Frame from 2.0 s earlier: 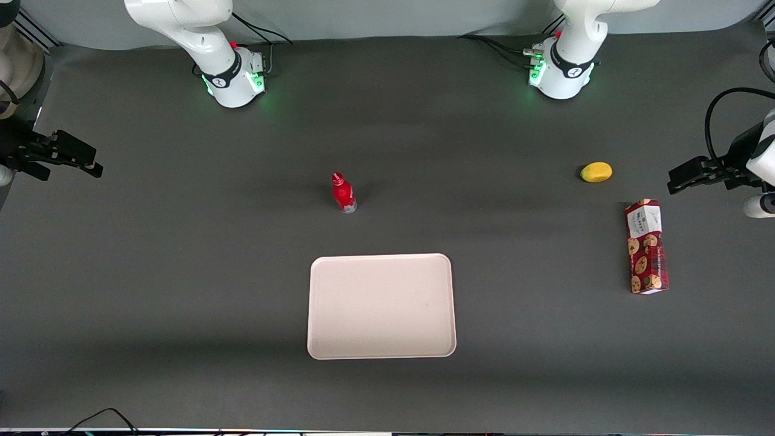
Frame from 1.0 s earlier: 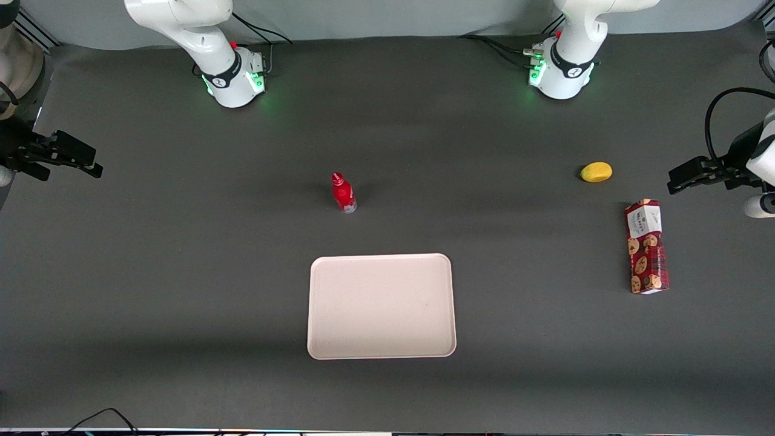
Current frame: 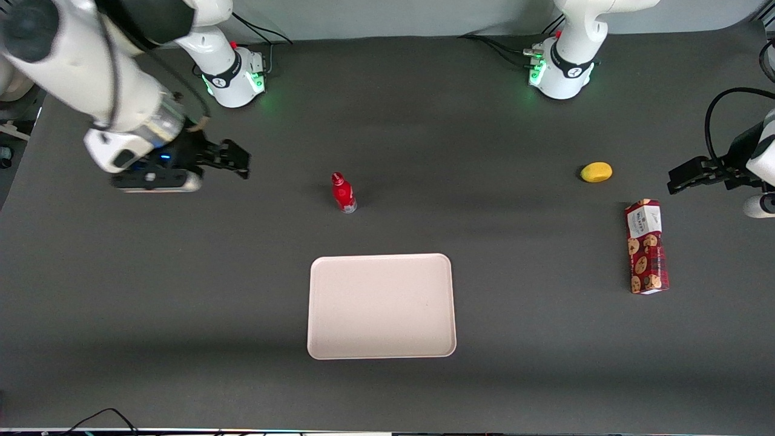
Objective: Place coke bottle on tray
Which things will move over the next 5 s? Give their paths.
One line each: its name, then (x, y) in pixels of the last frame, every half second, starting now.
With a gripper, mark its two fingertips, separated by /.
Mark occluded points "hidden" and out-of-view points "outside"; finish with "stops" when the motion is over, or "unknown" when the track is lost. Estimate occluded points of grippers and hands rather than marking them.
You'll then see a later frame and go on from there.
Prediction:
red coke bottle: (344, 193) (344, 193) (344, 193) (344, 193) (344, 193) (344, 193) (344, 193) (337, 190) (317, 182) (298, 179) (295, 224)
gripper: (204, 176)/(246, 175) (285, 167)/(322, 167) (309, 160)/(344, 157) (317, 174)/(350, 171) (318, 185)/(351, 184) (323, 190)/(353, 190) (324, 187)/(350, 187) (332, 187)/(345, 187) (315, 185)/(329, 187) (281, 162)/(297, 165) (276, 216)/(291, 219)

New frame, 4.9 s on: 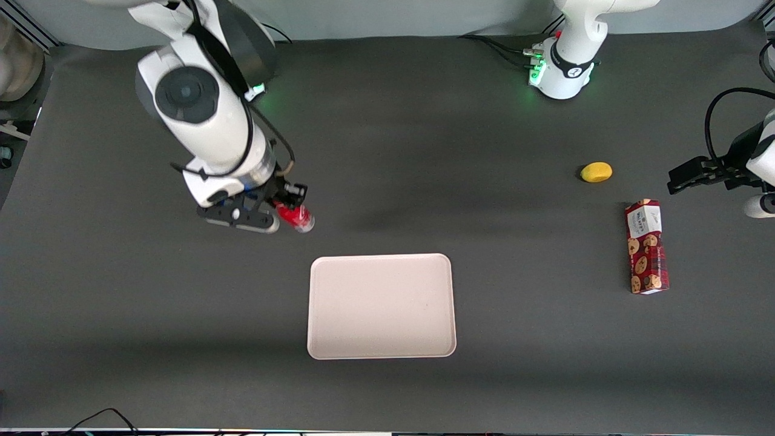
red coke bottle: (293, 214) (306, 262) (312, 277) (317, 287) stops
gripper: (277, 204)/(293, 206) (287, 256)/(302, 259) (304, 278)/(318, 281) (304, 284)/(317, 287) (302, 284)/(319, 288) (277, 279)/(315, 288) (163, 245)/(209, 255) (90, 217)/(135, 223) (67, 191)/(110, 194) (62, 164)/(104, 165) (69, 176)/(112, 176)

